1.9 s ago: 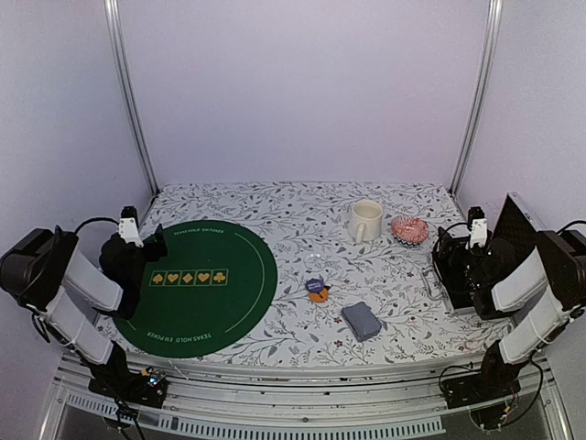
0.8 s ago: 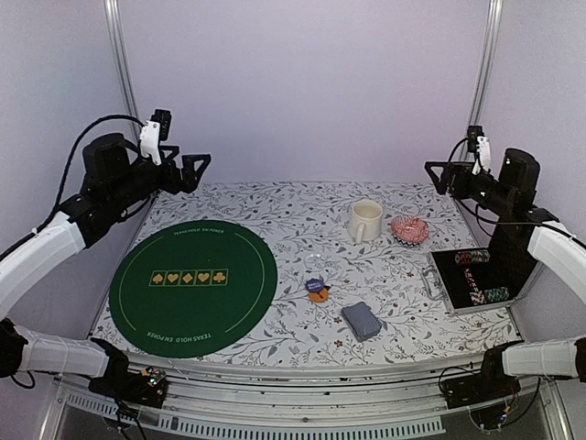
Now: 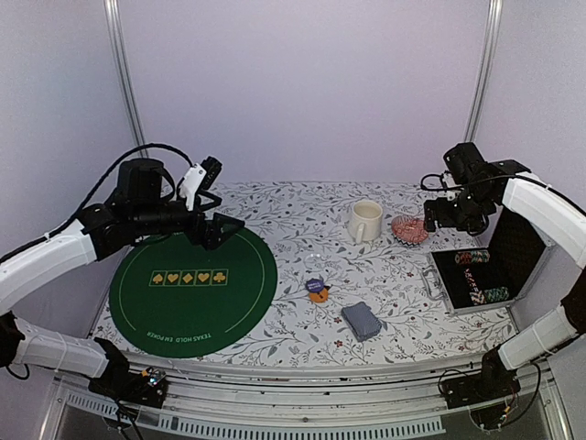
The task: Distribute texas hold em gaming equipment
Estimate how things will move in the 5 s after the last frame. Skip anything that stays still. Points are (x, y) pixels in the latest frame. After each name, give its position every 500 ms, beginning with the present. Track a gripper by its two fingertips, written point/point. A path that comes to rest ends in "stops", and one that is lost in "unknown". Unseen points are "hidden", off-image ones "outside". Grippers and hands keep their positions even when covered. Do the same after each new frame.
clear round dealer button: (315, 261) (315, 261) hidden hidden hidden hidden hidden (305, 258) (251, 248) (201, 241) (196, 243)
robot's left gripper: (222, 203)/(244, 225) (235, 224)/(253, 247) (256, 244)/(269, 273) (296, 234)/(316, 254) (309, 257)/(329, 279) (310, 251)/(327, 273) (308, 256)/(320, 272) (308, 257)/(318, 270) (245, 217)/(259, 225) (181, 242)/(197, 243) (186, 242)/(202, 244)
robot's right gripper: (424, 226)/(460, 226) (403, 237)/(435, 239) (357, 252)/(387, 255) (368, 255)/(402, 255) (397, 258)/(431, 257) (397, 257)/(431, 257) (397, 257)/(431, 257) (397, 255)/(430, 254) (398, 248)/(432, 247) (396, 241)/(429, 238) (397, 240)/(430, 238)

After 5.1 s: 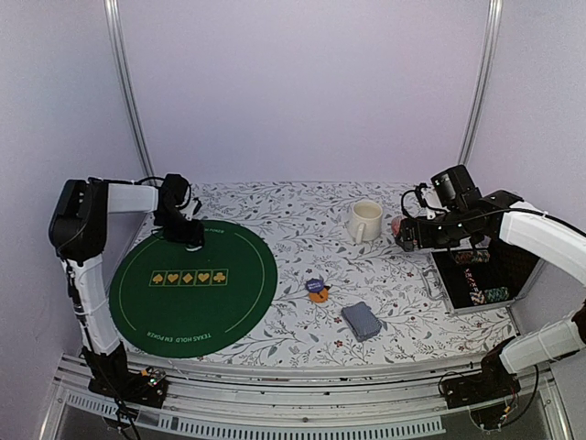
robot's left gripper: (186, 241)/(202, 244) (187, 240)/(202, 242) (185, 237)/(208, 241) (254, 217)/(273, 230) (283, 269)/(292, 266) (301, 289)/(308, 284) (304, 292)/(312, 284) (306, 291)/(313, 282) (304, 293)/(312, 284) (296, 288)/(305, 279) (291, 283)/(302, 275)
robot's right gripper: (397, 240)/(430, 238) (398, 242)/(431, 240) (398, 242)/(432, 240) (389, 242)/(419, 244) (345, 272)/(364, 275) (327, 281)/(339, 284) (322, 285)/(328, 286) (320, 282)/(325, 284) (320, 283)/(324, 284) (320, 274)/(327, 276) (318, 272)/(326, 274)

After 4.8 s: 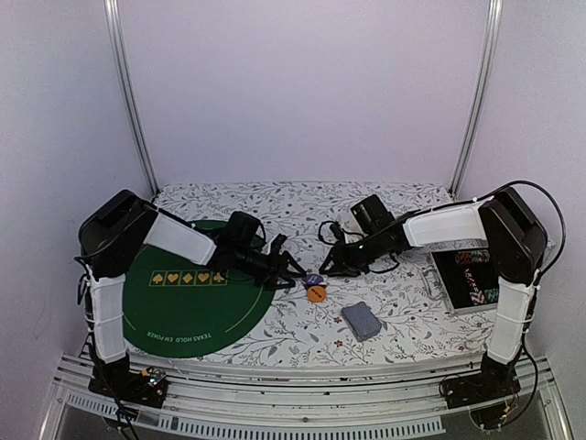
robot's left gripper: (294, 283)/(304, 275) (291, 285)/(301, 277) (295, 286)/(303, 279) (299, 287)/(305, 280) (298, 286)/(304, 279) (292, 263)/(306, 260) (302, 264)/(326, 277) (302, 265)/(322, 279) (298, 268)/(315, 281) (299, 270)/(311, 280) (300, 269)/(311, 278)
robot's right gripper: (320, 272)/(328, 275) (317, 276)/(325, 278) (314, 276)/(321, 278) (309, 275)/(314, 277) (310, 276)/(316, 278) (317, 262)/(327, 265) (358, 249)/(374, 253) (369, 258)/(385, 262) (373, 261)/(389, 265) (376, 263)/(392, 267) (381, 261)/(398, 265)

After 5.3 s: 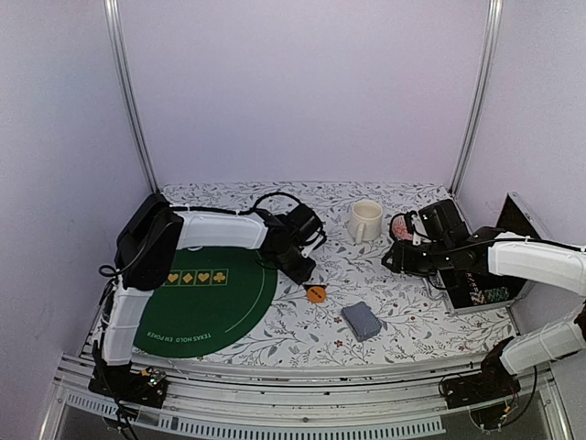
robot's right gripper: (383, 261)/(400, 265) (386, 262)/(403, 265) (387, 266)/(405, 269) (388, 267)/(405, 271) (389, 268)/(406, 272) (390, 269)/(407, 273) stops

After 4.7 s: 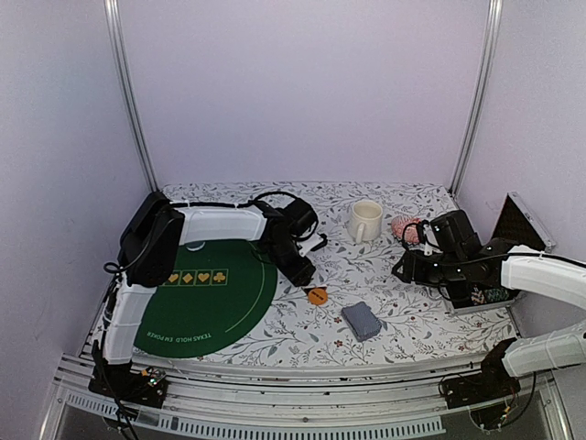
purple small blind button: hidden hidden hidden hidden hidden (292, 274) (248, 277) (209, 282) (204, 286) stops
robot's left gripper: (292, 271)/(307, 285) (293, 273)/(305, 285) (295, 273)/(306, 284) (295, 273)/(305, 282) (293, 275)/(303, 283) (285, 268)/(294, 277) (239, 275)/(250, 282) (191, 279)/(203, 283) (158, 269)/(171, 270) (192, 285)/(221, 294) (198, 285)/(216, 291)
robot's right gripper: (393, 270)/(411, 274) (395, 270)/(413, 274) (397, 271)/(415, 275) (398, 270)/(416, 274) (399, 271)/(416, 275) (399, 272)/(417, 276) (400, 270)/(418, 274) (399, 262)/(417, 265) (403, 256)/(422, 256) stops

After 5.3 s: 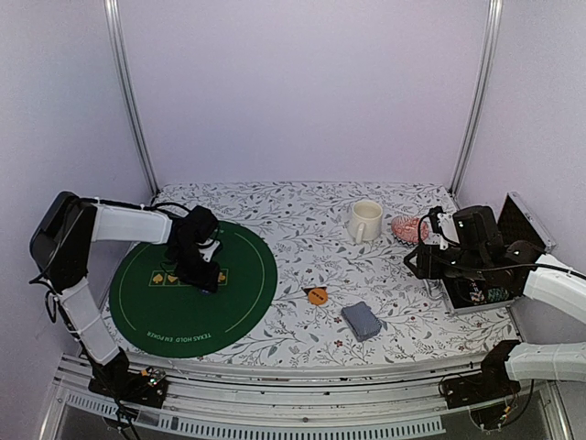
purple small blind button: (207, 287) (178, 282) (150, 276) (137, 273) (132, 273) stops
robot's left gripper: (200, 286)/(213, 290) (172, 279)/(185, 281) (139, 275)/(152, 274) (128, 273)/(140, 271) (125, 273)/(137, 271) (124, 274)/(136, 272) (126, 276)/(138, 273) (126, 275)/(138, 273) (119, 271)/(142, 265) (214, 217)/(240, 228) (309, 284)/(319, 316)
robot's right gripper: (405, 260)/(425, 260) (407, 260)/(427, 260) (409, 261)/(429, 261) (410, 260)/(430, 260) (411, 260)/(431, 260) (413, 259)/(434, 259) (414, 259)/(435, 259) (413, 260)/(435, 259) (411, 262)/(433, 261) (401, 263)/(423, 263) (394, 265)/(414, 268)

